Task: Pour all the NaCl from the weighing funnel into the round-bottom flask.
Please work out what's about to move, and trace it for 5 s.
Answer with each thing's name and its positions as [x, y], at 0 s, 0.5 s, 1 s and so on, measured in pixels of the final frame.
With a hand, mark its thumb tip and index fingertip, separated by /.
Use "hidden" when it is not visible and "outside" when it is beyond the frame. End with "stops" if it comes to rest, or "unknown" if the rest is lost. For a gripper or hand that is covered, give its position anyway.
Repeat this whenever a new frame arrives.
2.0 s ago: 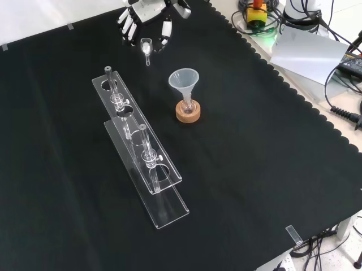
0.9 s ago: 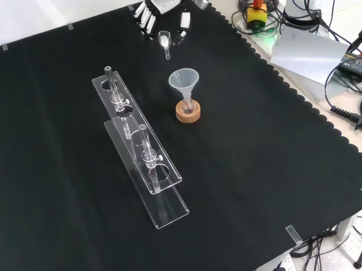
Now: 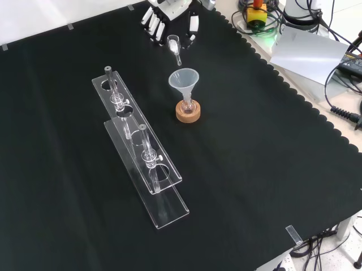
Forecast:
clear glass weighing funnel: [175, 47] [175, 51] [176, 53] [176, 53] stops
five-fingered robot hand: [186, 47]/[161, 44] [187, 50]/[162, 50] [187, 51]/[162, 51] [188, 51]/[163, 53] [189, 51]/[164, 54] [189, 51]/[164, 55] stops

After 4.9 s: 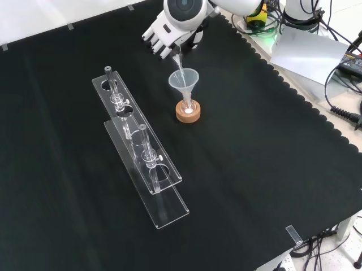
clear glass weighing funnel: [178, 55] [178, 55] [178, 56] [178, 57] [178, 58] [178, 59] [179, 59] [180, 60] stops
five-fingered robot hand: [189, 50]/[165, 58] [189, 50]/[165, 58] [189, 50]/[166, 59] [189, 50]/[166, 60] [189, 50]/[166, 61] [189, 50]/[166, 62] [189, 51]/[167, 63] [190, 51]/[168, 64] stops

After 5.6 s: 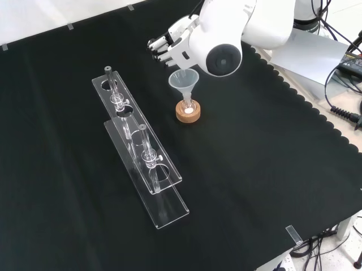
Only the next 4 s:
clear glass weighing funnel: [181, 60] [180, 56] [179, 55] [178, 54] [175, 50] [173, 47] [169, 45] [172, 52] [167, 45]
five-fingered robot hand: [191, 50]/[170, 64] [191, 48]/[168, 60] [190, 48]/[167, 57] [190, 47]/[165, 55] [187, 45]/[162, 51] [184, 43]/[159, 47] [182, 41]/[156, 46] [184, 47]/[158, 53] [180, 42]/[153, 45]

